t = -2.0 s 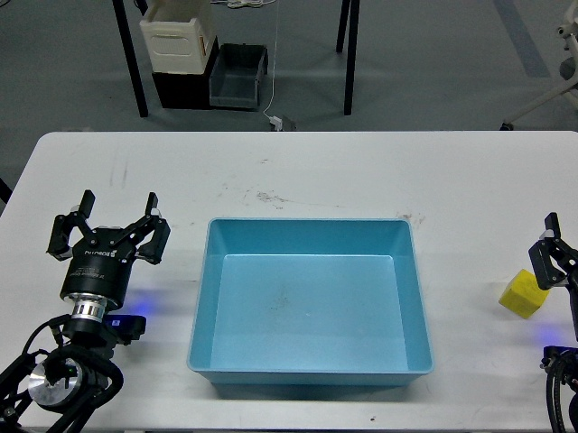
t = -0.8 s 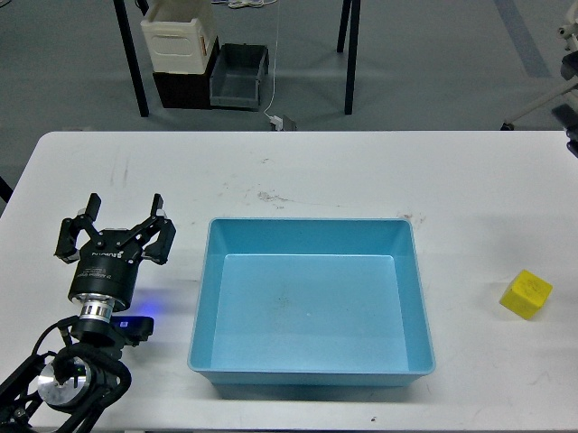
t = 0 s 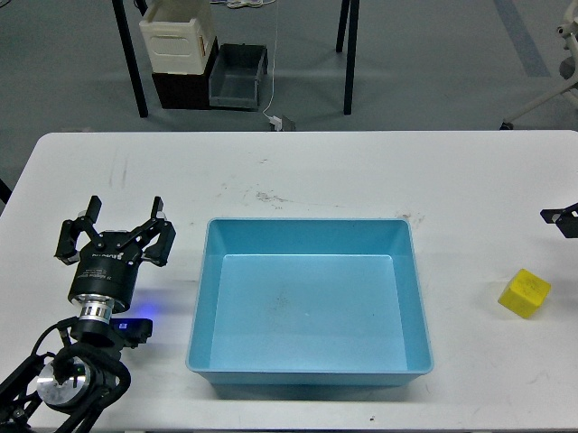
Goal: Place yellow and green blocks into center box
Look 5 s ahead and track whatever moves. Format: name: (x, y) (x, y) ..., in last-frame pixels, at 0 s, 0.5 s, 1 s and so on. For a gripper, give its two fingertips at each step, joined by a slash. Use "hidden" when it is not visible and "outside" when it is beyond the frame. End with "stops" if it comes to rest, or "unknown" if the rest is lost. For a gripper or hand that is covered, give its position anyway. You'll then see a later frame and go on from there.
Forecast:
yellow block: (525, 294) (525, 294) (525, 294) (525, 294) (513, 282) (459, 194) (384, 218) (349, 285) (344, 305) stops
robot's left gripper: (104, 197)/(161, 199) (105, 197)/(162, 199) (101, 196)/(158, 198) (101, 201)/(158, 203) (100, 203)/(157, 204) (100, 203)/(156, 204) (88, 197)/(145, 198) (65, 191)/(124, 190) (61, 188)/(121, 189) (8, 117)/(73, 152) outside/(31, 105)
robot's right gripper: (548, 216)/outside (531, 270)/(562, 234) (515, 313)/(539, 274) (522, 320)/(539, 290) (520, 299)/(525, 291) (478, 191)/(481, 185) (376, 224)/(376, 216) (360, 312)/(358, 270) (336, 307)/(341, 259) (215, 194)/(240, 151) (345, 23)/(351, 46)

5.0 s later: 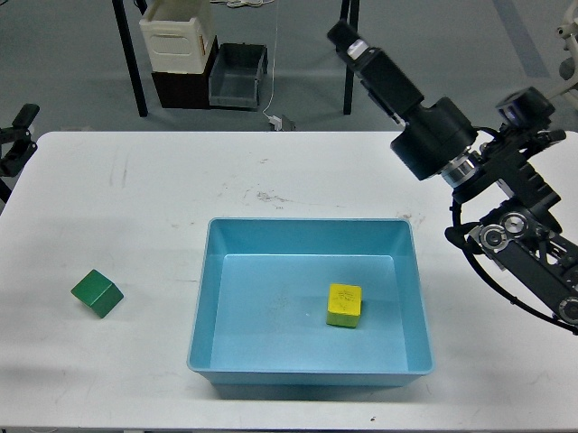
green block: (97, 293) (97, 293) (97, 293) (97, 293) (97, 293) (97, 293) (97, 293) (97, 293) (140, 216) (263, 205) (281, 276)
robot's left gripper: outside/(31, 107) (95, 87)/(80, 100) (171, 185)/(139, 159) (137, 268)/(111, 228) (118, 287)/(92, 248) (104, 292)/(78, 256) (109, 294)/(88, 264) (106, 288)/(99, 278) (138, 198)/(129, 188) (281, 193)/(276, 178) (293, 278)/(293, 256)
robot's right gripper: (332, 29)/(341, 48) (576, 70)/(526, 107) outside/(571, 190) outside/(574, 202) outside/(572, 205) outside/(573, 208) outside/(573, 212) stops

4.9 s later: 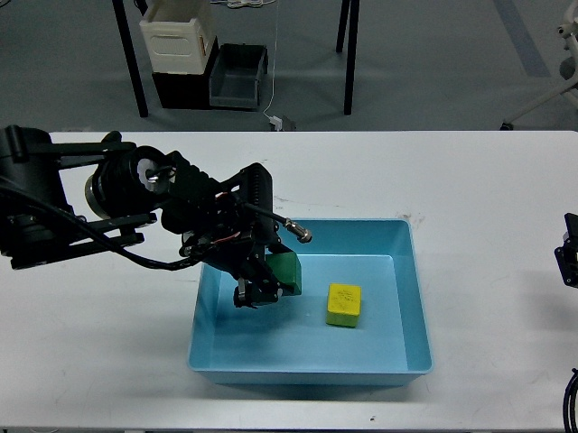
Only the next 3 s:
green block: (282, 274) (272, 294) (269, 297) (270, 299) stops
robot's left gripper: (295, 273)/(295, 253) (283, 307)/(280, 262) (281, 302)/(279, 274) (278, 302)/(273, 257) (344, 194)/(316, 177) (229, 83)/(251, 125) (61, 133)/(126, 149)
robot's right gripper: outside/(574, 213) outside/(576, 212) outside/(575, 213) outside/(571, 213) outside/(539, 215) outside/(542, 174) (575, 212)/(511, 212)

